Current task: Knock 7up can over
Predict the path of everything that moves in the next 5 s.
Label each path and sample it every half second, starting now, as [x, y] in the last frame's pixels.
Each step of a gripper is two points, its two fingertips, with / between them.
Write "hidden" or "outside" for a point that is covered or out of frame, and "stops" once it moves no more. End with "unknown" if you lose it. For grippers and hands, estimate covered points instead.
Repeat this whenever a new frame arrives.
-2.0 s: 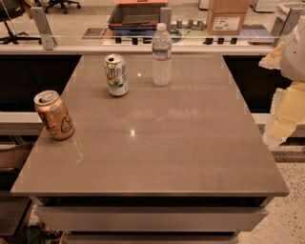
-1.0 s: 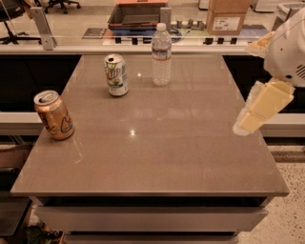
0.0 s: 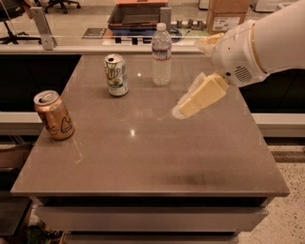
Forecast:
robot gripper: [177, 114]/[197, 44] [159, 112]/[185, 48] [141, 110]/[173, 52] [132, 106]/[167, 52] [123, 102]/[160, 51] [113, 106]/[154, 60] [108, 106]/[151, 67] [105, 100]/[148, 66] [101, 93]/[143, 61] [98, 89]/[140, 59] [96, 87]/[136, 58]

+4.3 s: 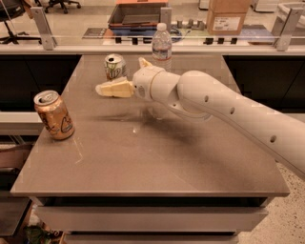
white and green 7up can: [116, 75] [116, 75] [116, 75] [116, 75] [115, 75] [115, 75] [114, 73] [112, 69] [110, 66] [120, 70] [126, 74]
robot gripper: [98, 90]/[141, 59] [96, 87]/[137, 58] [96, 84]/[134, 57] [96, 81]/[130, 56] [99, 74]/[119, 59] [100, 73]/[118, 60] [100, 71]/[117, 58] [96, 67]/[113, 53] [92, 64]/[110, 49] [102, 70]/[119, 55] [108, 75]/[124, 60]

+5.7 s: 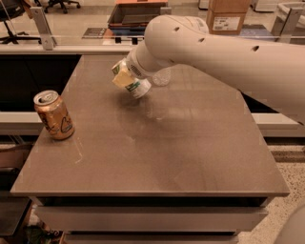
white and green 7up can: [131, 79] [129, 80] [129, 81] [128, 82] [127, 82] [125, 83] [124, 83] [123, 85] [122, 87] [119, 86] [118, 86]
robot gripper: [114, 82]/[128, 67] [113, 86]/[126, 70] [112, 88]/[125, 71] [112, 88]/[125, 72] [111, 89]/[124, 73] [109, 89]/[122, 73] [107, 90]/[120, 74] [105, 90]/[117, 74] [102, 92]/[114, 76] [100, 91]/[112, 76] [99, 91]/[111, 75]

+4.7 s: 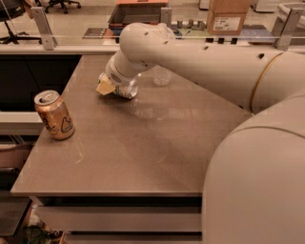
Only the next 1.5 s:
robot gripper: [99, 91]/[111, 75] [99, 91]/[111, 75] [95, 98]/[113, 70] [92, 104]/[116, 65]

